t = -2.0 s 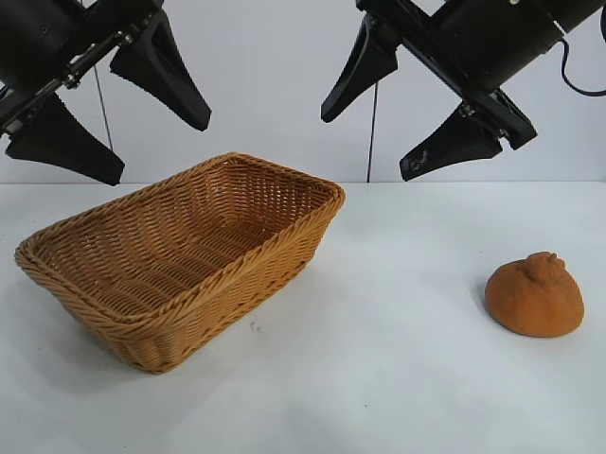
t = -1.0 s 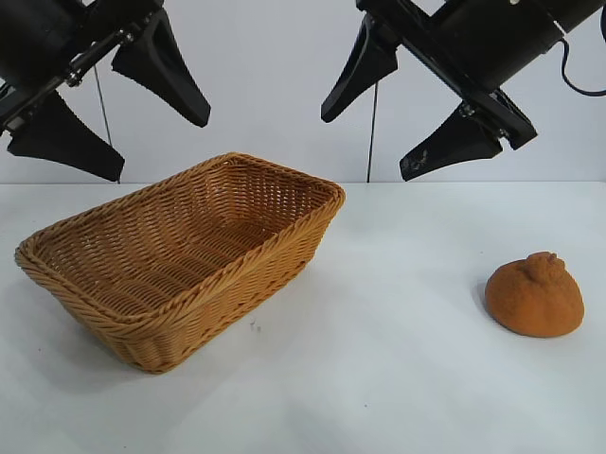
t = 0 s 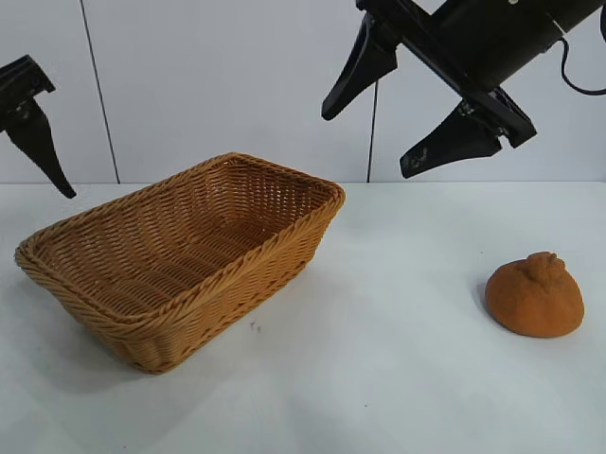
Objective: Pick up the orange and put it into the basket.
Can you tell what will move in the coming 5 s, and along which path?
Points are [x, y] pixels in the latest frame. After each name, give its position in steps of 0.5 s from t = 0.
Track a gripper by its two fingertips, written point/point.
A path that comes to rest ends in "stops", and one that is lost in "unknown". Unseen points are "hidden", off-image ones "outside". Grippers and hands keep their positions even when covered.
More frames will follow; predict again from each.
wicker basket: [180, 259] [180, 259] [180, 259] [185, 264] [219, 263] [240, 251] [256, 283] stops
left gripper: [73, 197]/[0, 248] [92, 247]/[2, 307] [106, 303]/[23, 377] [86, 315]/[62, 334] [96, 283]/[62, 281] [119, 245]/[76, 228] [145, 275]/[91, 267] [166, 259]/[83, 277] outside outside outside

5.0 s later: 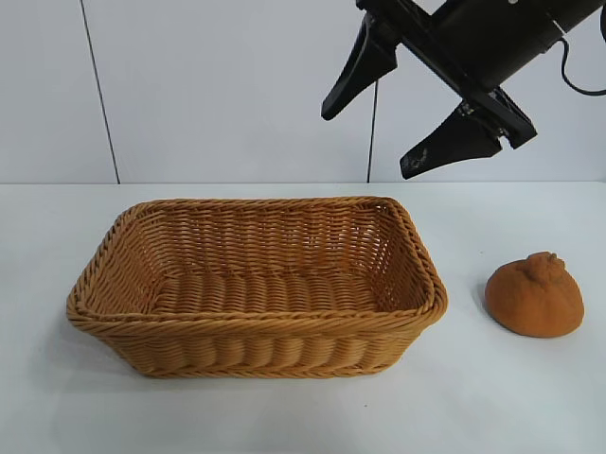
knobbed orange fruit: [534, 296] [534, 296] [534, 296] [534, 296] [533, 297] [540, 276] [527, 208] [458, 135] [324, 165] [295, 271] [304, 286]
right gripper: [325, 116]/[404, 173] [327, 118]/[407, 174] [392, 170]/[482, 204] [508, 174]/[600, 205] [517, 252]/[597, 274] [524, 281]/[585, 289] [519, 215]/[561, 204] [447, 145]/[491, 134] [314, 177]/[357, 169] [288, 279]/[320, 273] [265, 254]/[346, 263]

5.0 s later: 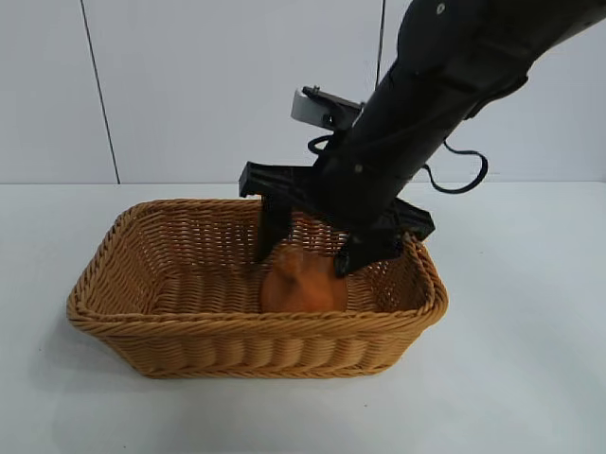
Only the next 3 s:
right gripper: [259, 262]/[340, 272] [334, 165]/[422, 154] [448, 142]/[537, 135] outside outside outside outside

